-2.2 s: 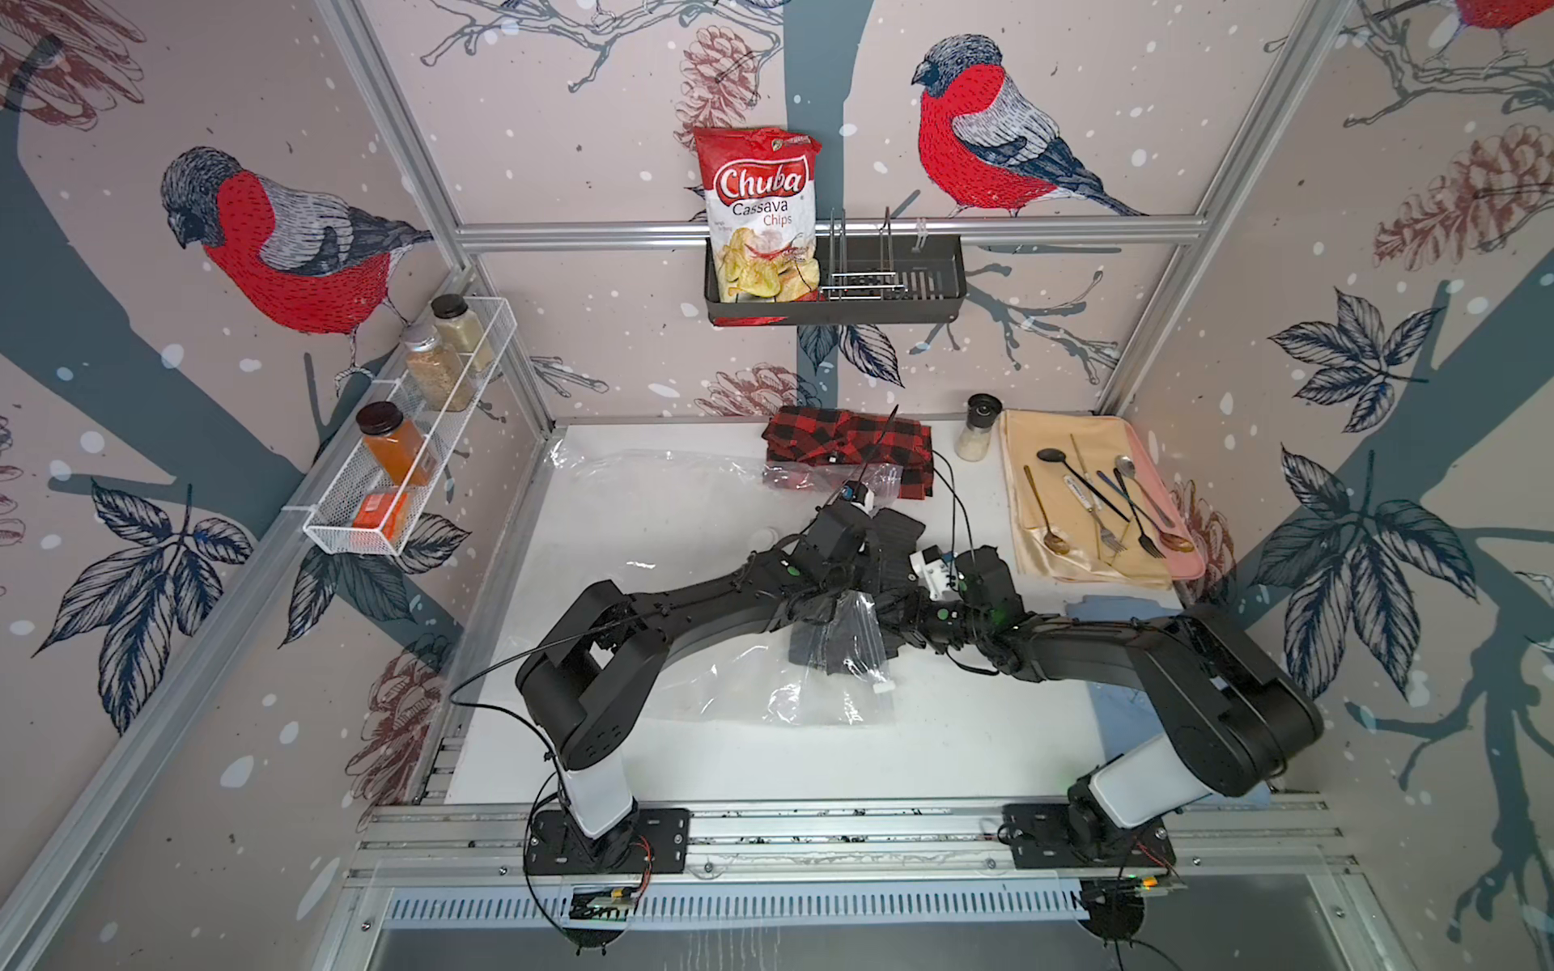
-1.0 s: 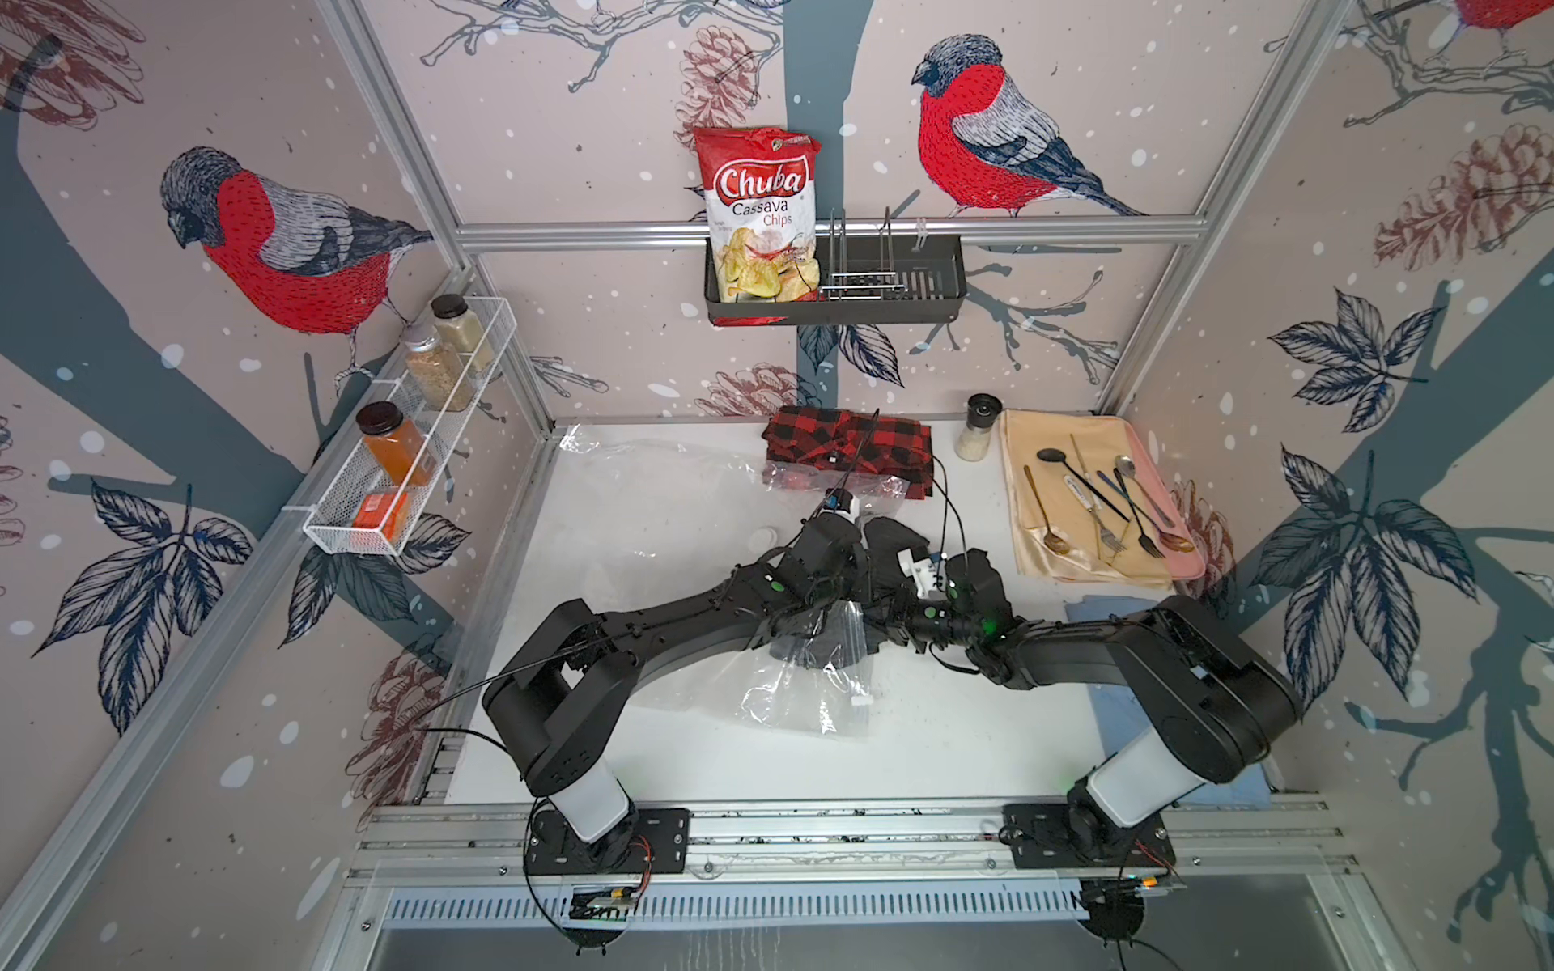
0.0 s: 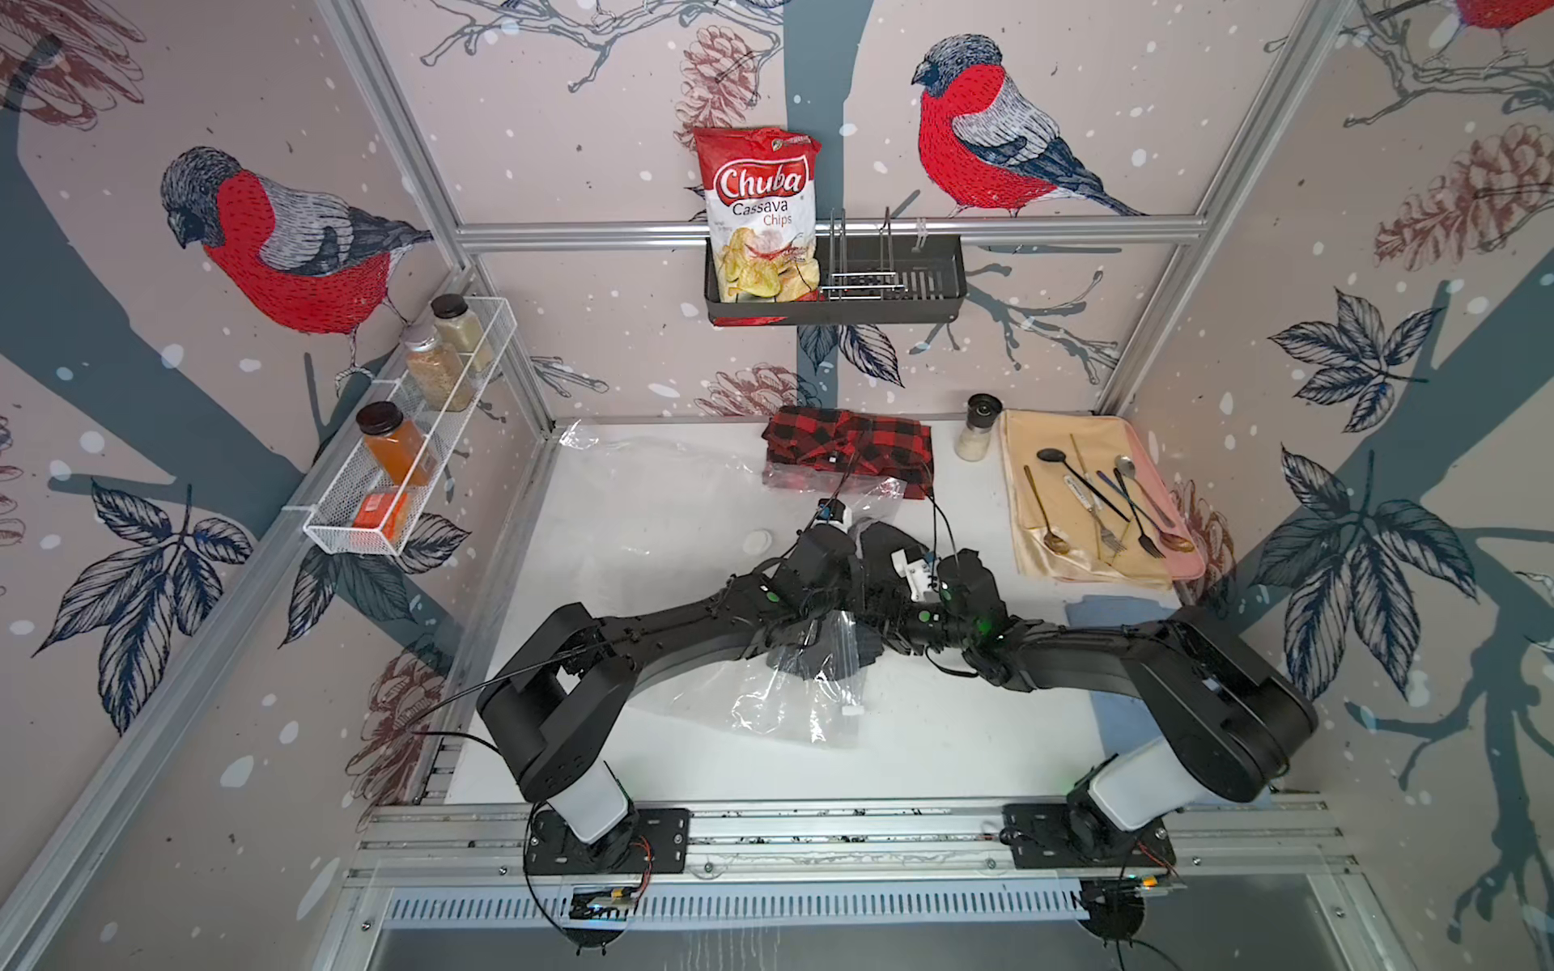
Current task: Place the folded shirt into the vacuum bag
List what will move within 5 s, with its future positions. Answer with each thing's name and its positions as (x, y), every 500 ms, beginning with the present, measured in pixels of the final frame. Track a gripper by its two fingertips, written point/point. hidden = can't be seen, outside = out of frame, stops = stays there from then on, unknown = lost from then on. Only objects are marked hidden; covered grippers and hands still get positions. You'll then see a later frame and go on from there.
dark grey folded shirt: (843, 600) (855, 609) (849, 608) (843, 607) (840, 607) (840, 607) (846, 611) (847, 614) (843, 608) (829, 608) (811, 610)
robot's right gripper: (844, 609)/(859, 622) (916, 584)/(941, 605) (922, 566)/(933, 573) (889, 605)/(894, 609) (868, 586)/(874, 595) (867, 591)/(876, 600) (933, 569)/(955, 585) (877, 617)/(899, 632) (869, 604)/(870, 605) (848, 620)/(848, 622) (829, 620)/(829, 621)

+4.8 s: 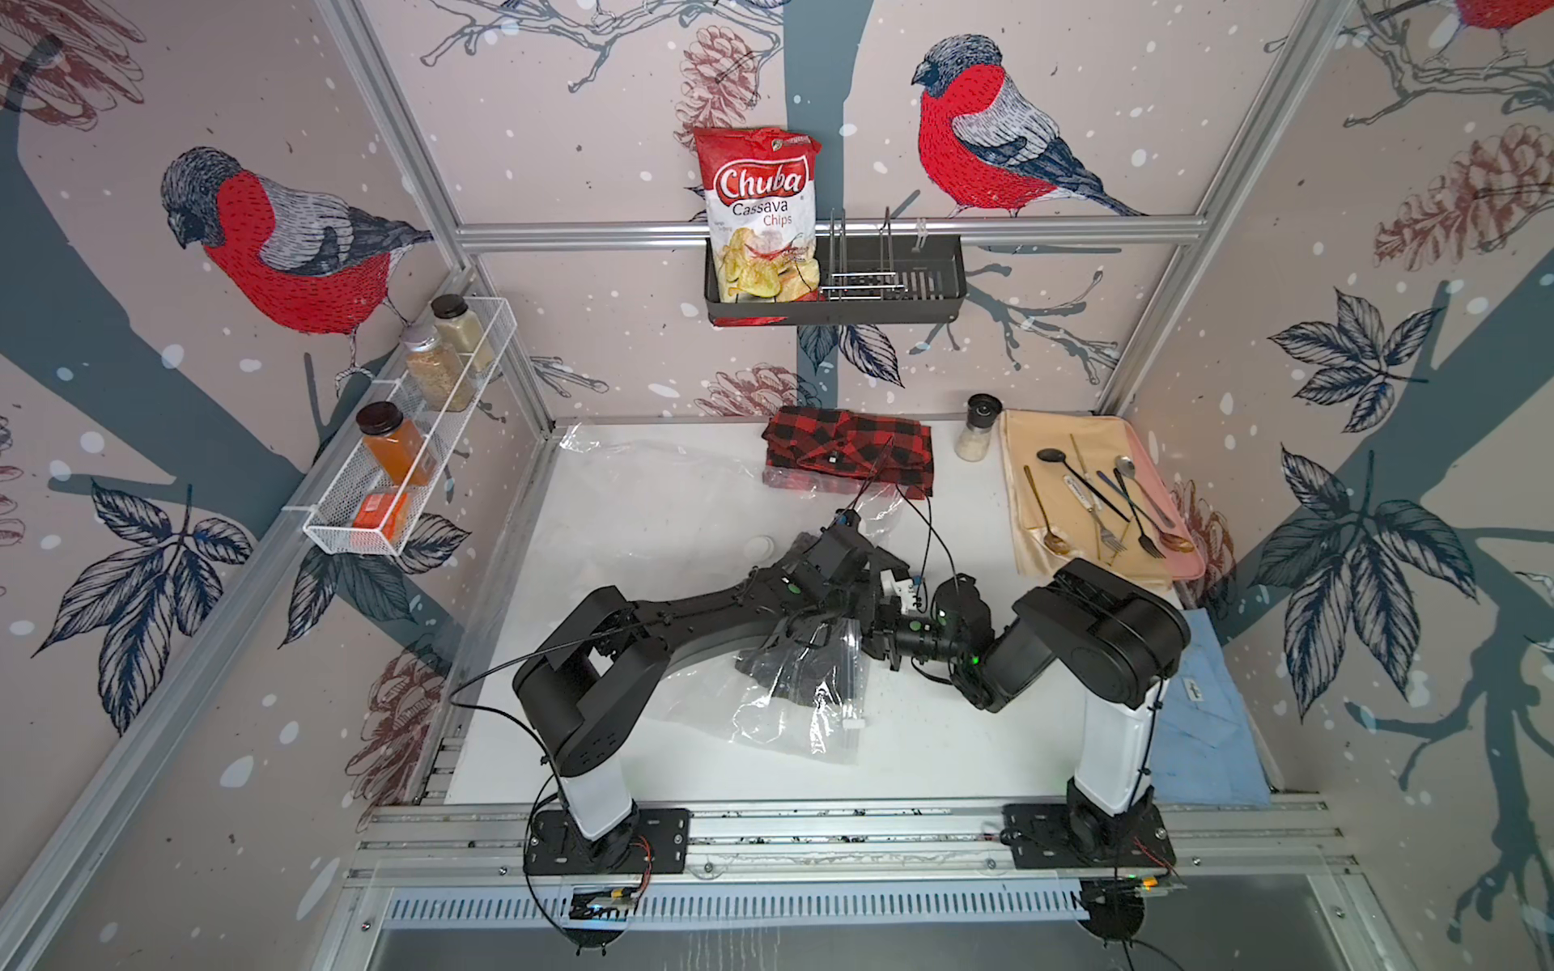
dark grey folded shirt: (816, 612) (805, 609) (794, 609) (788, 609) (780, 606) (751, 594) (741, 591) stops
robot's left gripper: (869, 587)/(871, 587) (872, 575)/(874, 575) (871, 567)/(873, 567) (858, 562)/(860, 562) (861, 566)/(863, 567) (864, 565)/(866, 565) (861, 567)/(864, 568) (857, 569)/(859, 569) (862, 568)/(864, 568) (846, 557)/(848, 557) (845, 552)/(847, 553)
robot's right gripper: (832, 624)/(833, 626) (820, 614)/(821, 616) (803, 620)/(804, 622) (821, 607)/(842, 621) (826, 613)/(828, 615) (790, 602)/(791, 603) (786, 596)/(787, 598) (779, 586)/(785, 591) (793, 601)/(804, 610) (813, 588)/(829, 603) (842, 561)/(858, 576)

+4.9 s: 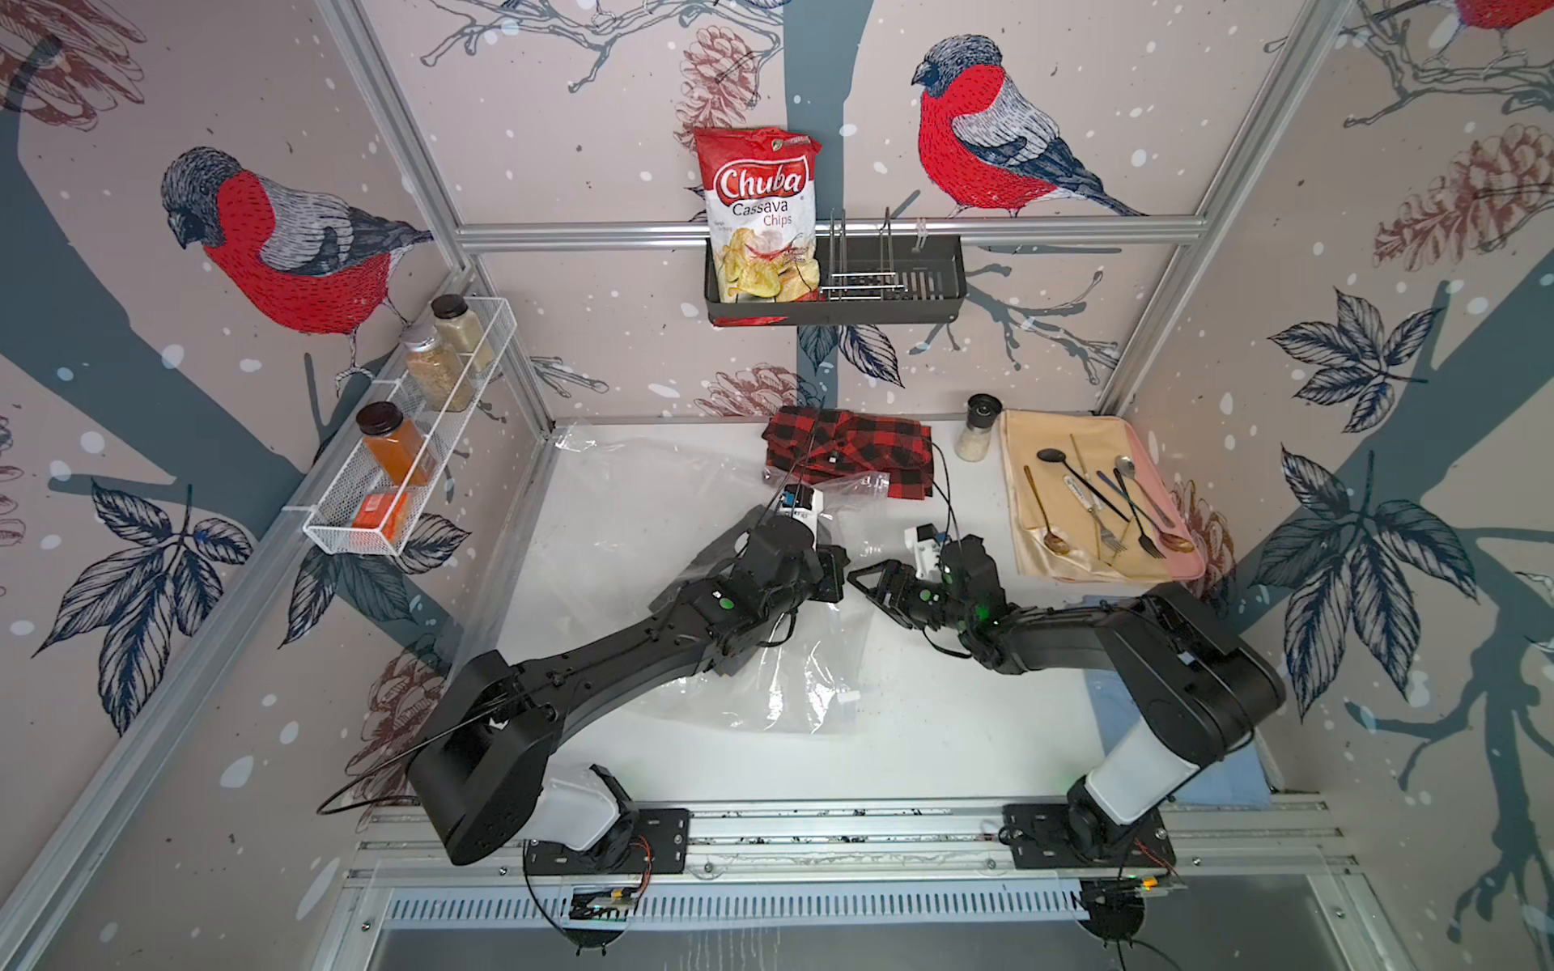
dark grey folded shirt: (733, 592) (736, 595) (736, 592) (720, 594) (704, 595) (698, 599) (690, 597) (687, 597) (675, 590) (661, 580) (646, 570)
clear plastic vacuum bag: (694, 583) (694, 583) (694, 585) (697, 589) (699, 592) (697, 590) (699, 592) (699, 592) (692, 571) (682, 544) (673, 517)
robot's left gripper: (843, 553)/(845, 553) (845, 550)/(847, 550) (855, 554)/(857, 555) (861, 555)/(863, 555) (862, 553)/(864, 554) (859, 536)/(861, 536) (872, 542)/(874, 542) (840, 524)/(842, 524) (840, 524)/(842, 524) (782, 477)/(784, 477) (692, 383)/(695, 383)
robot's right gripper: (849, 576)/(866, 592) (828, 563)/(849, 580) (808, 547)/(810, 548) (764, 543)/(766, 545) (761, 533)/(769, 541) (768, 576)/(775, 584) (754, 568)/(760, 575) (838, 575)/(854, 589) (878, 585)/(905, 605) (819, 539)/(820, 540) (756, 463)/(757, 464)

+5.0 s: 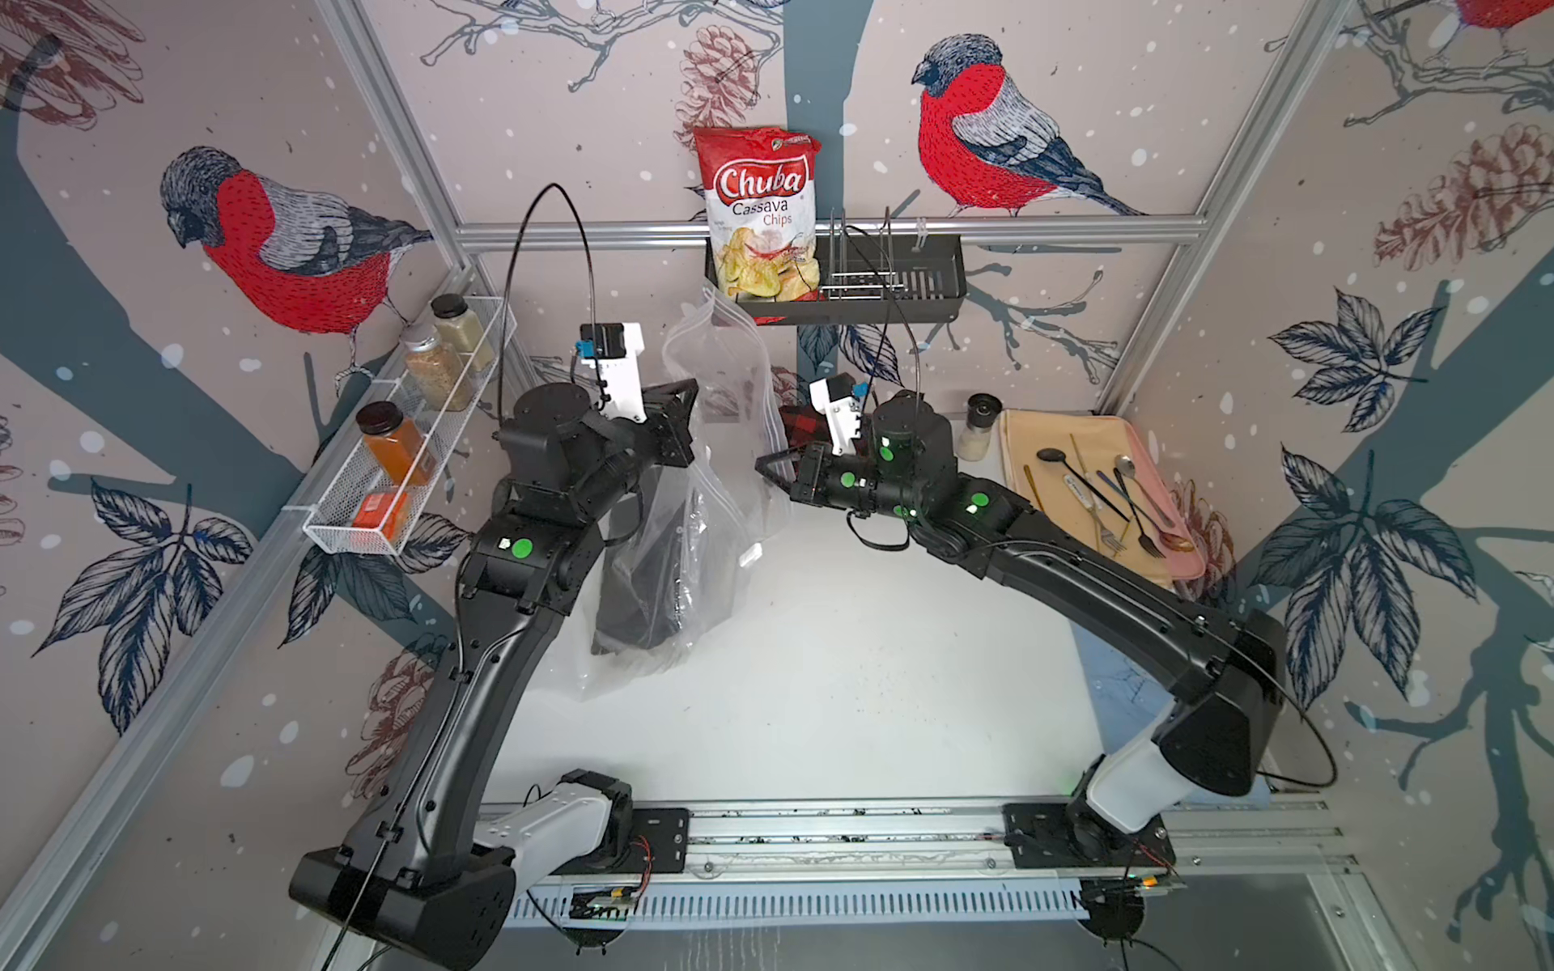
dark grey folded shirt: (646, 570) (624, 573) (641, 580) (634, 592) (600, 565) (583, 561) stops
clear plastic vacuum bag: (673, 517) (660, 488) (692, 515) (716, 570) (701, 575) (688, 583) stops
red and black plaid shirt: (850, 452) (850, 452) (850, 452) (850, 452) (850, 452) (850, 452) (850, 453) (850, 462) (883, 508) (896, 526) (898, 527)
robot's left gripper: (692, 382)/(695, 382) (678, 325)/(681, 325) (747, 371)/(749, 371) (820, 452)/(822, 453) (765, 501)/(768, 501) (792, 534)/(794, 534) (822, 548)/(824, 548) (812, 553)/(814, 553) stops
robot's right gripper: (756, 463)/(757, 464) (747, 440)/(747, 441) (834, 502)/(835, 503) (868, 575)/(868, 575) (817, 606)/(822, 610) (914, 535)/(939, 550) (910, 459)/(931, 467) (893, 474)/(914, 480) (896, 577)/(920, 582) (912, 561)/(939, 571) (924, 538)/(946, 550)

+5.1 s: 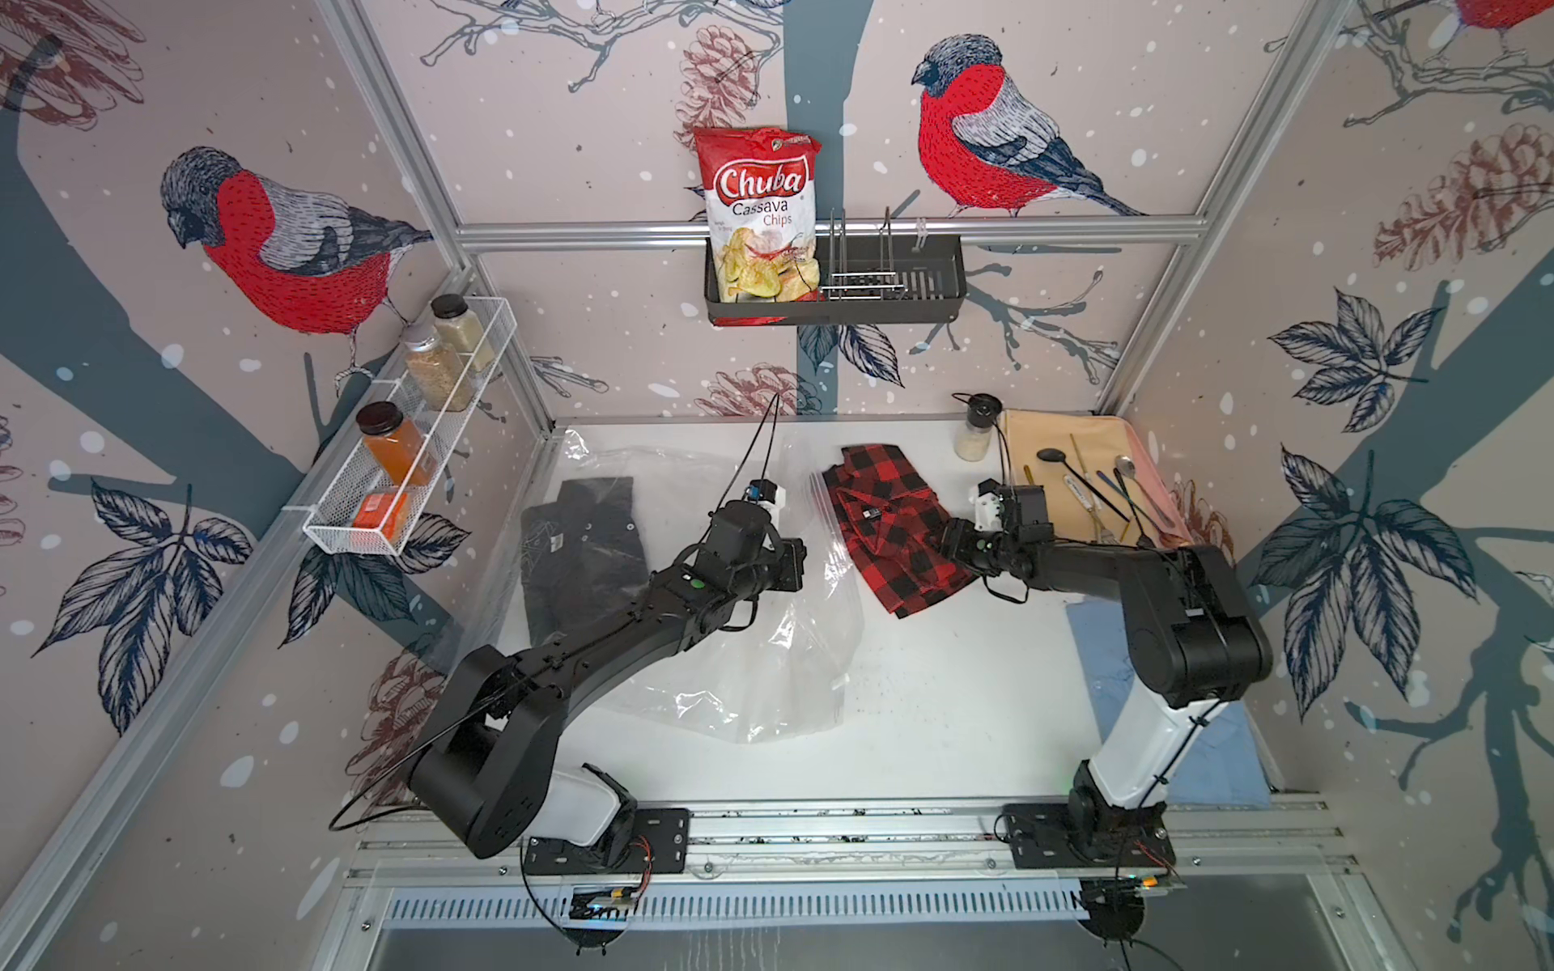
red and black plaid shirt: (898, 527) (902, 560) (907, 574) (921, 585) (953, 612) stops
robot's left gripper: (802, 550)/(804, 550) (808, 553)/(810, 553) (800, 545)/(802, 545) (796, 547)/(798, 547) (797, 548)/(799, 548) (796, 552)/(798, 552) (846, 563)/(848, 564) (843, 557)/(845, 557) (831, 549)/(833, 549) (826, 544)/(828, 544) (815, 523)/(818, 523)
robot's right gripper: (925, 543)/(946, 554) (919, 603)/(943, 613) (896, 539)/(923, 550) (922, 584)/(952, 597) (900, 542)/(935, 555) (871, 529)/(903, 536) (912, 508)/(948, 517) (861, 528)/(884, 535) (871, 521)/(895, 527) (826, 500)/(843, 502) (884, 533)/(885, 534)

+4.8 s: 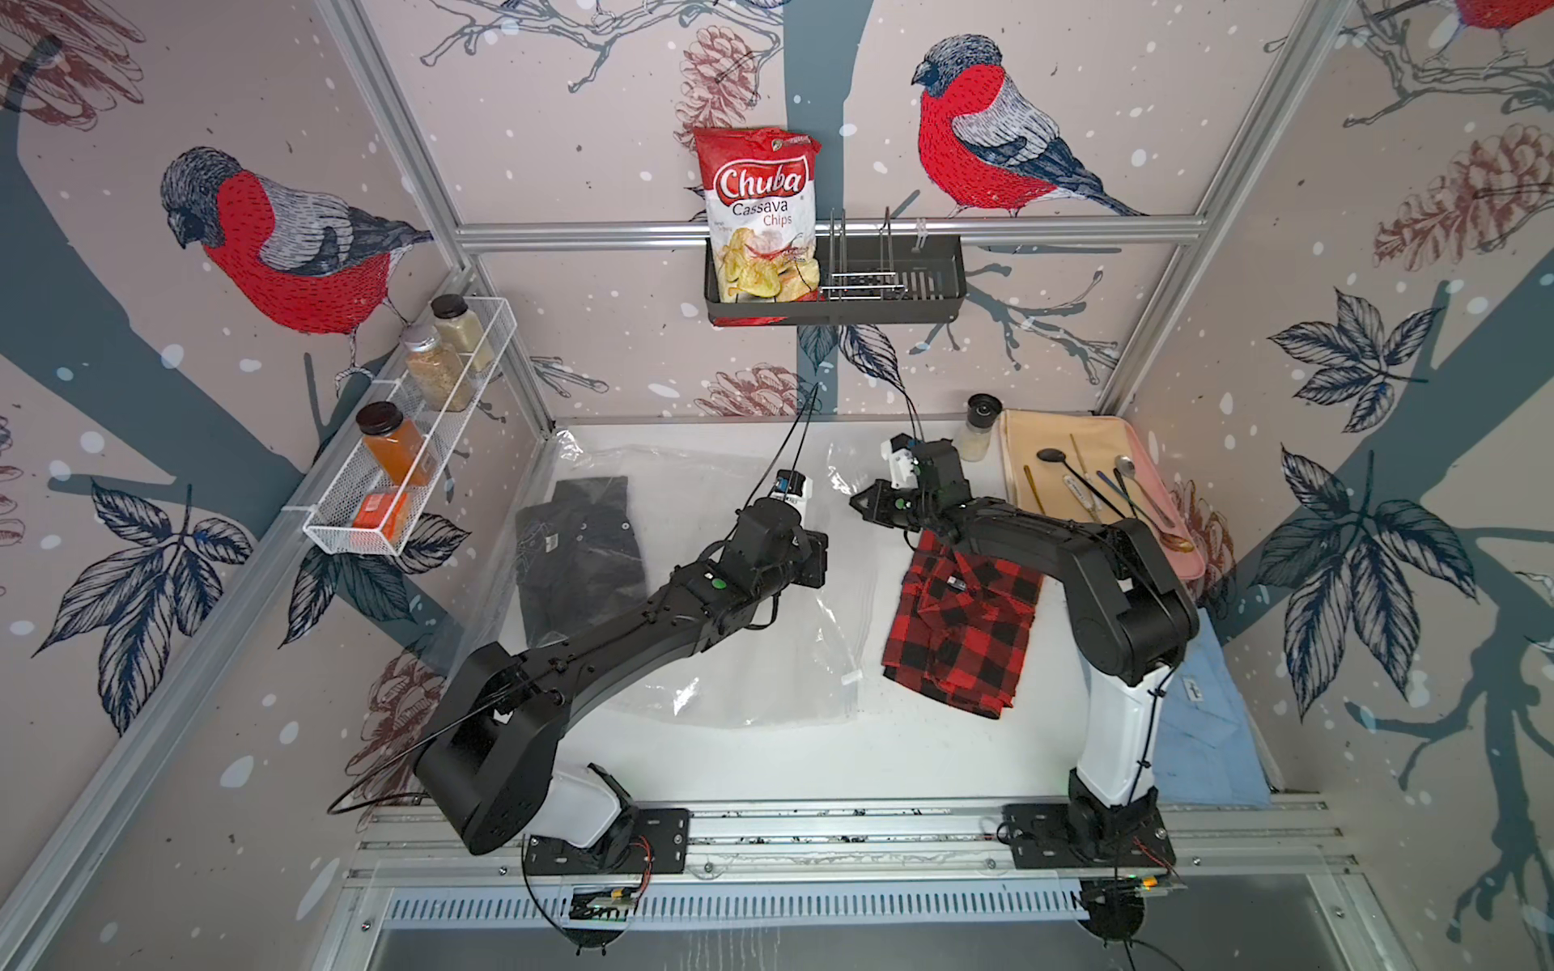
robot's left gripper: (820, 536)/(822, 536) (821, 523)/(823, 523) (837, 524)/(839, 525) (844, 542)/(846, 543) (846, 548)/(847, 548) (854, 552)/(855, 553) (872, 568)/(873, 568) (872, 571)/(874, 571) (870, 566)/(872, 566) (872, 563)/(873, 563) (871, 581)/(873, 581)
robot's right gripper: (853, 502)/(854, 503) (873, 512)/(885, 520) (921, 502)/(952, 513) (912, 508)/(947, 513) (917, 519)/(943, 523) (937, 530)/(940, 530) (943, 511)/(945, 512) (917, 510)/(919, 510) (890, 511)/(891, 512) (890, 516)/(892, 517) (882, 504)/(883, 505)

